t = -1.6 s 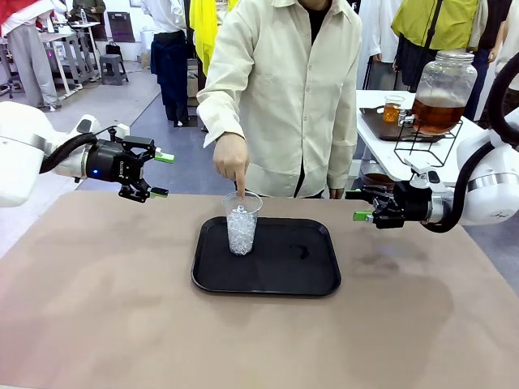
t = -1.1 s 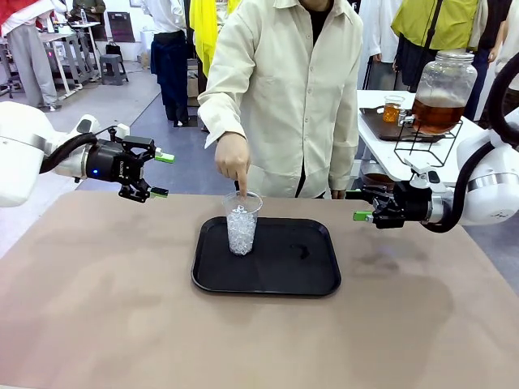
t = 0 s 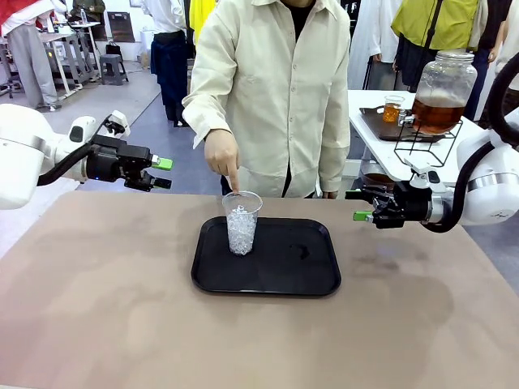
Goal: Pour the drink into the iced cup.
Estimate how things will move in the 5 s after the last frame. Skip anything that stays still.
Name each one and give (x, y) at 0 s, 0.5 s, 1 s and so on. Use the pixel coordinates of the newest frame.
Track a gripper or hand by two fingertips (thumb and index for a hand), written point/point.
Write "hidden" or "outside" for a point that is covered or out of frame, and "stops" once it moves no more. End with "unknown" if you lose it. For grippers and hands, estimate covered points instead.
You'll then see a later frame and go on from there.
hand on the left: (236, 169)/(236, 193) (235, 169)/(236, 192) (234, 169)/(236, 192) (233, 169)/(236, 191) (235, 168)/(239, 191) (238, 169)/(241, 191) (234, 168)/(239, 189) (226, 165)/(235, 185) (225, 160)/(230, 174) (224, 155)/(225, 164) (218, 160)/(216, 166)
hand on the right: (324, 199)/(329, 207) (320, 200)/(325, 207) (315, 201)/(320, 208) (311, 202)/(315, 209) stops
robot's left gripper: (172, 168)/(172, 184) (172, 169)/(175, 178) (176, 192)/(183, 180) (177, 195)/(183, 182) (180, 205)/(187, 188) (194, 215)/(196, 195) (202, 225)/(204, 204) (202, 225)/(204, 204) (212, 231)/(214, 211) (220, 233)/(223, 212) (227, 233)/(229, 212)

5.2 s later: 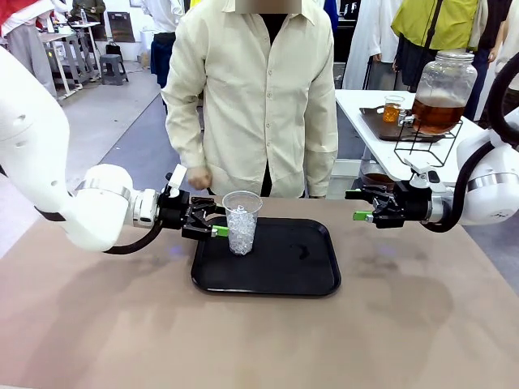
clear plastic cup with ice: (242, 224) (242, 223) (244, 222) (245, 224) (246, 224) (247, 219) (244, 174) (245, 157) stops
hand on the left: (209, 180)/(206, 186) (203, 193)/(197, 202) (204, 194)/(200, 203) (205, 195)/(200, 204) (204, 195)/(200, 204) (204, 195)/(200, 204) (204, 196)/(200, 205) (217, 194)/(211, 205) (230, 149)/(221, 159) (259, 119)/(226, 125) (267, 133)/(226, 125)
hand on the right: (311, 203)/(316, 210) (310, 203)/(315, 210) (310, 202)/(315, 209) (310, 202)/(315, 209) (310, 202)/(315, 209) (310, 202)/(315, 209) (312, 202)/(317, 209) (318, 200)/(323, 207) (323, 202)/(328, 209) (331, 201)/(336, 208) (336, 199)/(341, 206)
robot's left gripper: (229, 233)/(232, 212) (237, 233)/(238, 212) (241, 234)/(242, 214) (248, 237)/(249, 217) (253, 237)/(254, 221) (254, 232)/(255, 217) (253, 187)/(253, 174) (254, 169)/(254, 157) stops

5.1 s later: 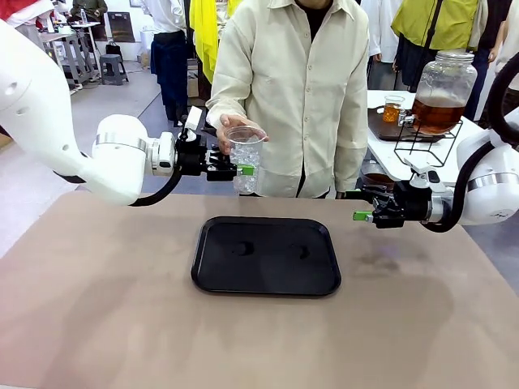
clear plastic cup with ice: (246, 160) (247, 160) (247, 159) (246, 157) (246, 157) (246, 157) (246, 157) (258, 159) (277, 161) (325, 157) (364, 149)
hand on the left: (268, 139)/(226, 127) (266, 139)/(228, 128) (266, 139)/(230, 127) (264, 135)/(230, 125) (265, 135)/(232, 124) (265, 135)/(234, 123) (266, 135)/(234, 123) (273, 135)/(254, 128) (285, 137)/(286, 136) (331, 132)/(336, 129) (375, 127)/(385, 124)
hand on the right: (337, 199)/(341, 206) (334, 201)/(339, 208) (333, 200)/(338, 207) (333, 199)/(338, 207) (333, 199)/(338, 207) (332, 199)/(337, 206) (332, 199)/(337, 206) (328, 197)/(333, 203) (321, 193)/(326, 198) (316, 178)/(319, 184) (359, 130)/(363, 129)
robot's left gripper: (254, 172)/(253, 159) (254, 171)/(253, 159) (254, 171)/(253, 159) (247, 173)/(246, 157) (215, 188)/(217, 172) (180, 200)/(186, 180) (175, 203)/(180, 183) stops

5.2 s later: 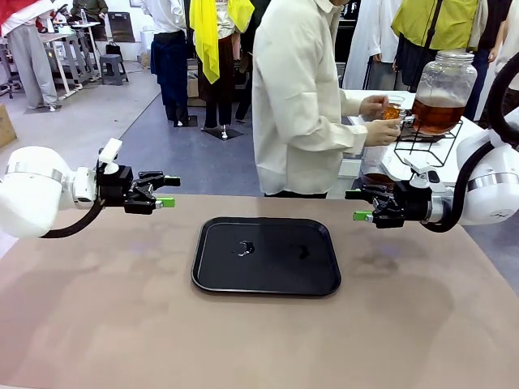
clear plastic cup with ice: (379, 145) (381, 143) (384, 141) (391, 140) stops
hand on the left: (392, 122)/(402, 121) (398, 122)/(408, 123) (404, 121)/(413, 124) stops
hand on the right: (384, 106)/(388, 100) (390, 106)/(396, 105) (397, 106)/(403, 109) (402, 105)/(408, 109) (407, 103)/(412, 107) (411, 103)/(416, 102) (413, 104)/(418, 100) (414, 105)/(419, 101) stops

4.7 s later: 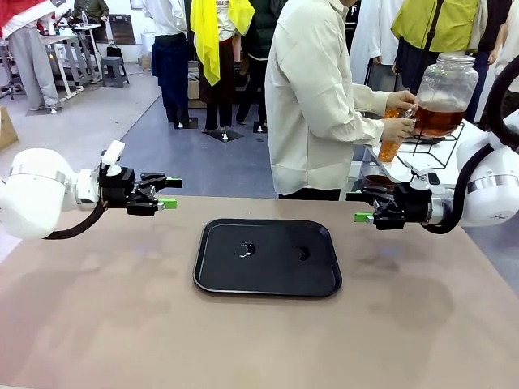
clear plastic cup with ice: (392, 141) (392, 141) (390, 141) (389, 141) (387, 141) (384, 144) (381, 142) (390, 127) (400, 112) (405, 118) (405, 118)
hand on the left: (407, 120)/(415, 122) (407, 120)/(415, 122) (405, 120)/(414, 122) (404, 120)/(412, 122) (402, 120)/(410, 122) (399, 123)/(407, 126) (391, 127)/(398, 132) (384, 127)/(390, 130) (377, 126)/(382, 129) (373, 130)/(377, 134) (363, 165)/(368, 172)
hand on the right: (413, 106)/(418, 103) (412, 106)/(417, 105) (406, 108)/(412, 108) (400, 110)/(408, 111) (392, 112)/(402, 112) (385, 113)/(396, 113) outside outside (405, 106)/(412, 97) (407, 113)/(415, 105) (375, 112)/(381, 108)

